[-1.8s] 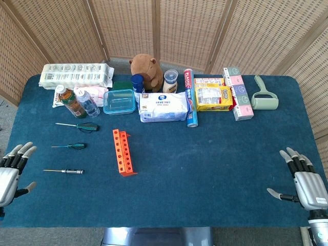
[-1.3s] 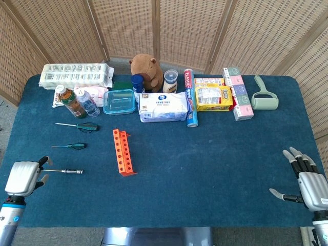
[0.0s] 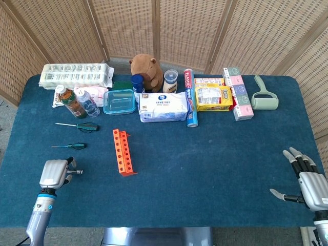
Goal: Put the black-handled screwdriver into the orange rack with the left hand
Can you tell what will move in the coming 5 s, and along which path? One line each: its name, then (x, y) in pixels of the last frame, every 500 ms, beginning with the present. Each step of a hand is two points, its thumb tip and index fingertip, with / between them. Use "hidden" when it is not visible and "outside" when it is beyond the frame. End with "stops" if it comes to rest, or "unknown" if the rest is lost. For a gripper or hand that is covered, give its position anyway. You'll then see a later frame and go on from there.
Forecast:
black-handled screwdriver: (67, 171) (67, 171) (67, 171) (67, 171) (68, 170) (71, 168) (76, 168) (83, 170) (91, 172) (96, 173) (102, 169)
left robot hand: (71, 175)/(75, 167) (73, 175)/(77, 168) (74, 174)/(78, 169) (73, 174)/(77, 169) (74, 174)/(78, 169) (74, 172)/(78, 167) (73, 171)/(77, 166) (77, 173)/(82, 169) (84, 176)/(90, 171) (89, 176)/(95, 171) (96, 172)/(102, 168)

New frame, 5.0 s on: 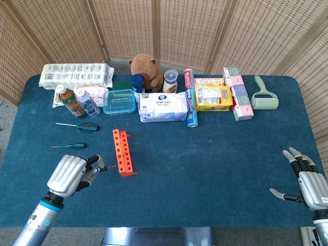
black-handled screwdriver: (102, 169) (105, 171) (108, 169) (110, 166) (115, 165) (117, 166) (118, 166) (119, 166) (121, 167) (125, 168) (124, 168)
left robot hand: (96, 172)/(102, 168) (100, 173)/(106, 169) (103, 172)/(109, 167) (106, 168)/(111, 163) (111, 166)/(116, 162) (113, 166)/(119, 163) (114, 166)/(120, 163) (115, 167)/(120, 163) (115, 168)/(121, 161) (116, 169)/(124, 155) (122, 170)/(133, 148)

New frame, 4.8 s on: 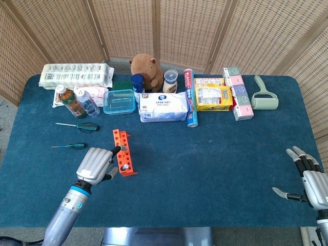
left robot hand: (117, 168)/(127, 150) (128, 171)/(141, 146) (131, 169)/(144, 145) (128, 166)/(140, 143) (125, 164)/(136, 144) (127, 166)/(129, 158) (140, 173)/(128, 159) (144, 171)/(130, 156) (148, 173)/(133, 158) (147, 174)/(131, 160) (143, 175)/(127, 161)

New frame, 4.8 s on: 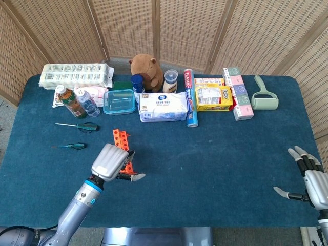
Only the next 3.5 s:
left robot hand: (145, 175)/(129, 161) (140, 176)/(124, 162) (139, 173)/(124, 158) (138, 175)/(121, 162) (138, 175)/(121, 163) (133, 175)/(123, 148) (89, 172)/(91, 137) (49, 169)/(56, 135)

